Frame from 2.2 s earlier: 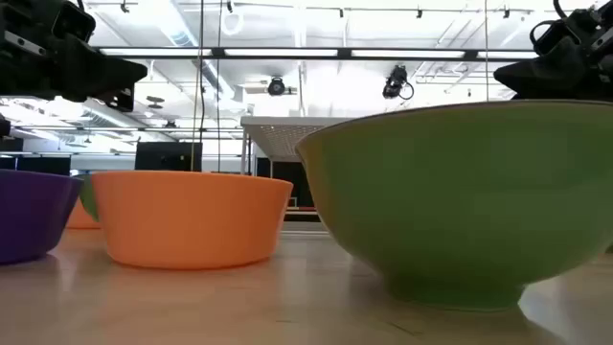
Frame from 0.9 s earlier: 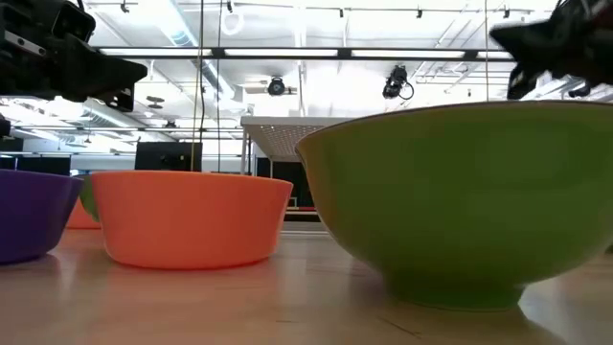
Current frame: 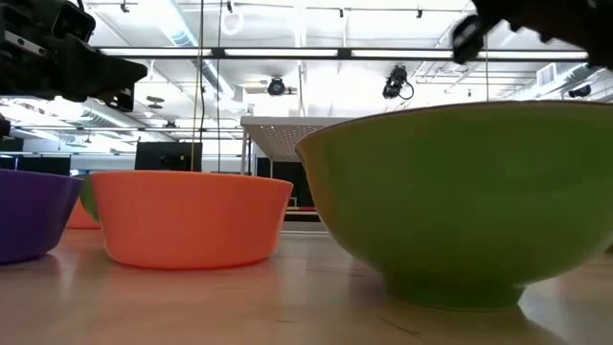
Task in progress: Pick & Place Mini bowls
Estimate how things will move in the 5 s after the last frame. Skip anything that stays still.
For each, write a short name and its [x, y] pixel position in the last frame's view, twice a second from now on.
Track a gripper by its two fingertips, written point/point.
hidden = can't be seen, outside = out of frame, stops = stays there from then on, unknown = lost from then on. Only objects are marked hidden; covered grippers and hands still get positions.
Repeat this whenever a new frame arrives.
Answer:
purple plastic bowl: hidden hidden hidden hidden hidden [291, 4] [299, 56] hidden hidden hidden hidden
robot's right gripper: outside [408, 54]/[397, 71] [449, 152]/[424, 154] [464, 195]/[440, 193] [451, 213]/[444, 211] [352, 24]/[351, 25] [295, 42]/[295, 42] [286, 99]/[286, 99] [287, 122]/[287, 122] [289, 126]/[290, 126] [285, 105]/[290, 105]

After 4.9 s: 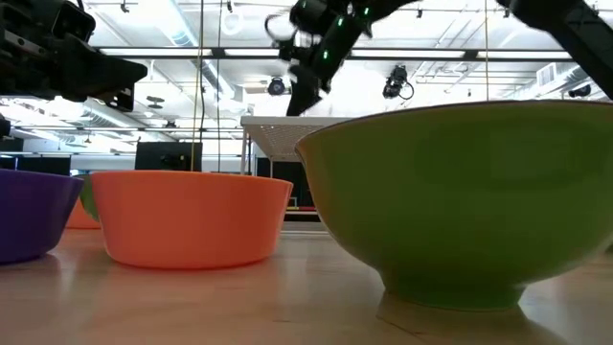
green ceramic bowl: [466, 196] [466, 196] [466, 196] [466, 196] [465, 196] [463, 196] [456, 196] [433, 168] [347, 32] [347, 79] [355, 119]
robot's right gripper: [286, 116]/[290, 116] outside outside outside/[484, 4] outside/[485, 73] outside/[524, 148] [602, 188]/[509, 183] [501, 151]/[494, 151] outside [341, 74]/[341, 74] [342, 111]/[342, 111]

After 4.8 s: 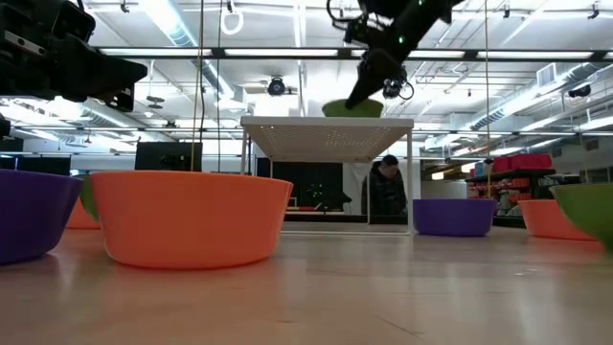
green ceramic bowl: [352, 114] [358, 127] hidden hidden [360, 129] stops
orange plastic bowl: [191, 218] [191, 218] [191, 218] [191, 218] [191, 218] [191, 218] [191, 218] [192, 218] [240, 68] [293, 45] [320, 93]
robot's right gripper: [345, 104]/[345, 104] [349, 120]/[349, 120] [349, 123]/[349, 123] [347, 124]/[348, 122] [342, 46]/[342, 50] outside [118, 119]/[148, 136] [185, 210]/[197, 206] outside outside [309, 78]/[309, 78]

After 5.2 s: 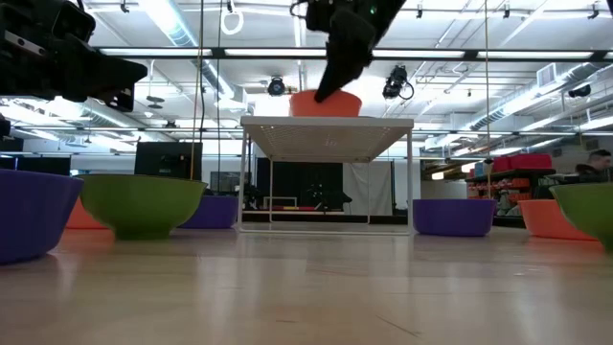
purple plastic bowl: [454, 217] [454, 217] [454, 217] [454, 217] [454, 217] [454, 217] [454, 217] [458, 215] [472, 179] [443, 58] hidden
robot's left gripper: [144, 73]/[144, 73] [144, 73]/[144, 73] [144, 73]/[144, 73] [144, 73]/[144, 73] [144, 73]/[144, 73] [144, 73]/[144, 73] [144, 73]/[144, 73] [144, 73]/[144, 73] [143, 63]/[143, 63] outside outside
robot's right gripper: [316, 97]/[316, 98] [314, 106]/[314, 107] [315, 98]/[317, 102] [339, 2]/[339, 21] outside/[440, 4] [542, 187]/[526, 181] [491, 195]/[479, 189] [479, 217]/[469, 208] [497, 202]/[496, 202] outside outside

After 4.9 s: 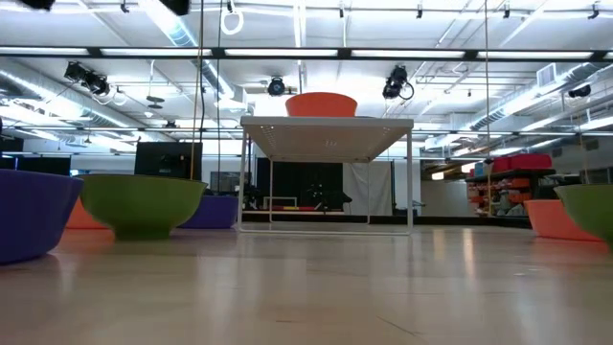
purple plastic bowl: hidden hidden hidden hidden [296, 5] [286, 30] [289, 90] [292, 110] [302, 107] [300, 112] [298, 116]
robot's left gripper: outside outside outside outside outside [300, 12]/[300, 12] [303, 102]/[303, 102] [306, 114]/[306, 114] [314, 105]/[315, 105] [311, 109]/[311, 109] [314, 114]/[314, 114]

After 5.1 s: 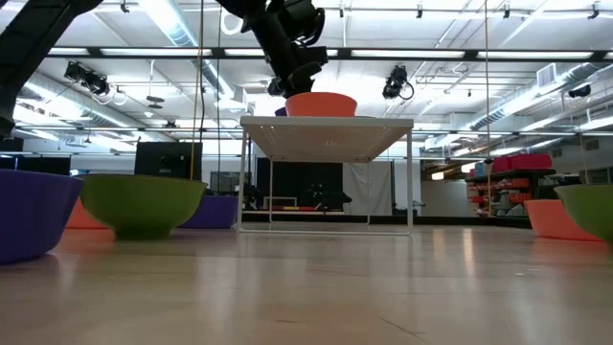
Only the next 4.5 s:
robot's left gripper: [313, 116]/[313, 116] [305, 120]/[305, 120] [304, 120]/[305, 120] [303, 120]/[305, 120] [304, 89]/[306, 89] [271, 16]/[270, 12] [167, 66]/[165, 64] [96, 145]/[98, 147] [115, 176]/[119, 181] [113, 196]/[116, 199]

